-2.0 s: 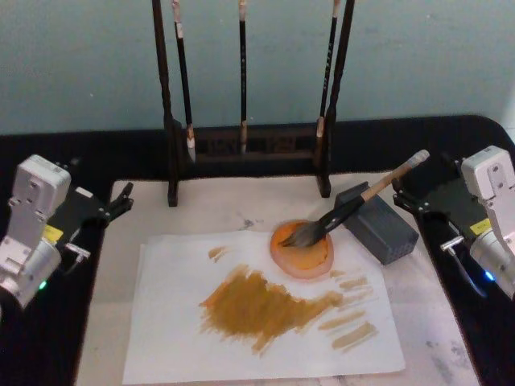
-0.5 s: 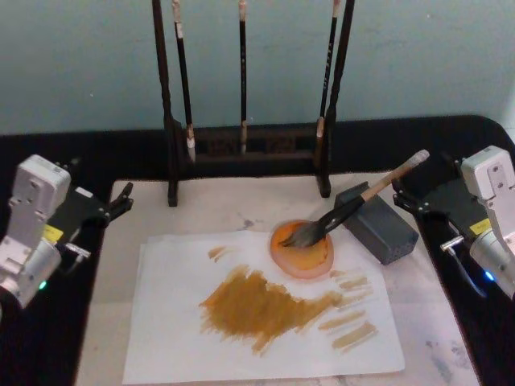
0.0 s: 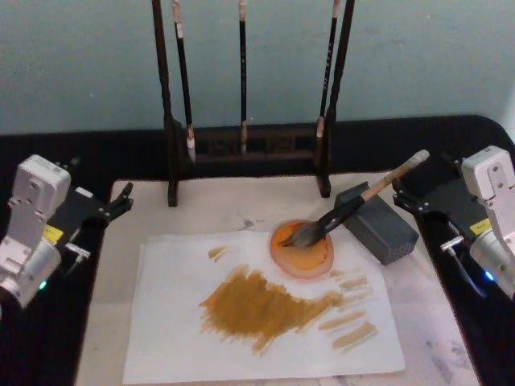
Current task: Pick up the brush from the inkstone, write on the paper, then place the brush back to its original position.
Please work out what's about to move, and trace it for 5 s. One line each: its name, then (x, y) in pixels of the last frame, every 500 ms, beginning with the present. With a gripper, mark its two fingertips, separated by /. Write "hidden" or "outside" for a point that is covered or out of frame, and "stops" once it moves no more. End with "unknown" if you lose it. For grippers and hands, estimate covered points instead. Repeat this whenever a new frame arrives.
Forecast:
robot's right gripper: (394, 179)/(441, 152) (394, 179)/(441, 152) (394, 179)/(441, 153) (398, 171)/(446, 156) (400, 161)/(438, 172) (390, 157)/(419, 179) (386, 154)/(411, 181) (387, 151)/(409, 179) (383, 150)/(405, 178) (383, 154)/(405, 181) (384, 155)/(403, 179)

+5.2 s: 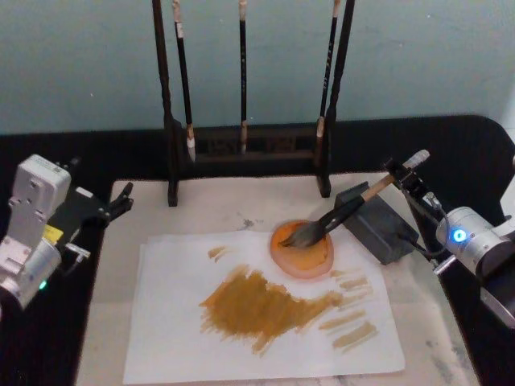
large wooden-handled calligraphy brush: (350, 207) (350, 208) (350, 208) (352, 195) (353, 178) (358, 181) (365, 197) (358, 215) (337, 237) (314, 255) (304, 272)
robot's right gripper: (386, 158)/(401, 177) (392, 165)/(397, 171) (393, 165)/(397, 170) (394, 147)/(398, 152) (390, 123)/(395, 127) (381, 118)/(388, 119) (380, 134)/(387, 131) (367, 160)/(374, 154) (336, 183)/(343, 176) (306, 202)/(312, 194) (292, 223)/(297, 214)

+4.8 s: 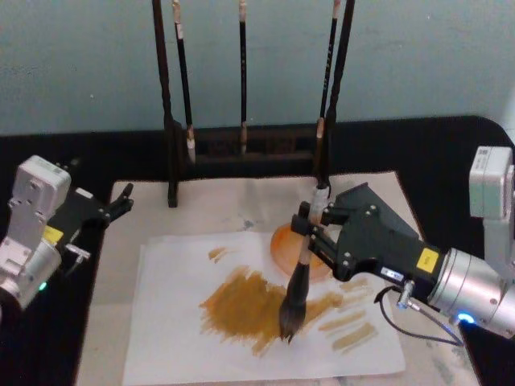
large wooden-handled calligraphy brush: (303, 266) (305, 281) (321, 280) (342, 274) (357, 253) (358, 199) (359, 154) (358, 166) (356, 178) (352, 190) (352, 197)
robot's right gripper: (294, 214)/(300, 205) (293, 231)/(299, 221) (310, 229)/(316, 220) (335, 227)/(342, 218) (353, 208)/(360, 199) (366, 141)/(374, 135) (390, 91)/(397, 91) (406, 105)/(410, 108) (401, 128)/(404, 133) (395, 141)/(398, 146) (394, 149)/(397, 154)

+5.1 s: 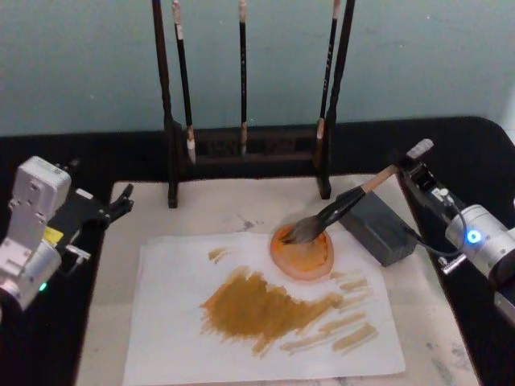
robot's right gripper: (394, 151)/(397, 156) (393, 156)/(396, 161) (394, 161)/(397, 166) (395, 161)/(398, 166) (392, 156)/(399, 169) (388, 150)/(403, 174) (387, 149)/(404, 176) (398, 158)/(417, 183) (402, 169)/(438, 180) (381, 179)/(431, 165) (374, 188)/(423, 160)

